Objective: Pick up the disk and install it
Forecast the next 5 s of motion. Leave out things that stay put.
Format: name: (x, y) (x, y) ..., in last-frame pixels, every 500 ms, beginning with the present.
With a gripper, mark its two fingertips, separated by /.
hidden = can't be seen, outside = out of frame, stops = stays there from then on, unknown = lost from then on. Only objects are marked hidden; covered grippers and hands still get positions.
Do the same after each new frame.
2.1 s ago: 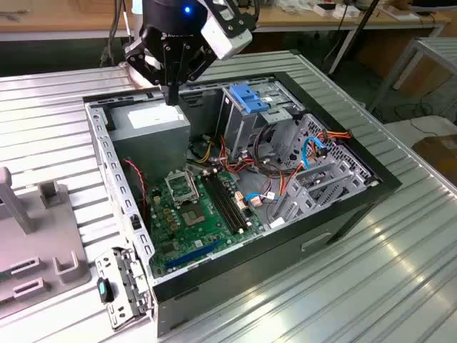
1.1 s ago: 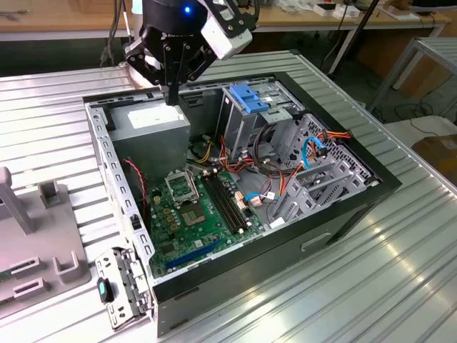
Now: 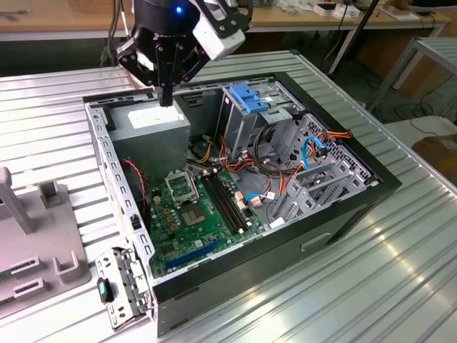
black gripper: (164, 106)/(169, 105) (161, 106)/(167, 106) (157, 107)/(163, 106) (152, 108)/(158, 107) (149, 108)/(154, 108) (145, 109)/(151, 108) (141, 109)/(147, 108) (136, 110)/(142, 110) (131, 111)/(136, 110) (127, 112)/(133, 111) (121, 113)/(126, 112)

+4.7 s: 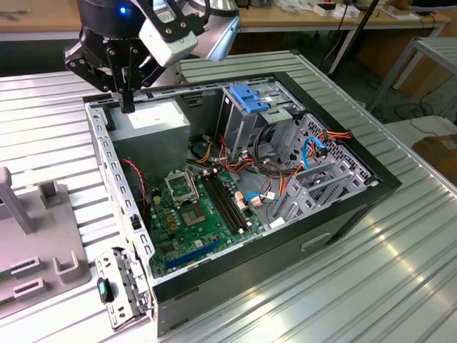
black gripper: (126, 112)/(131, 111) (117, 113)/(123, 113) (109, 115)/(115, 114) (100, 116)/(106, 116) (90, 118)/(96, 118) (76, 121)/(83, 120) (62, 123)/(69, 122) (47, 126)/(54, 125) (39, 127)/(46, 126) outside outside

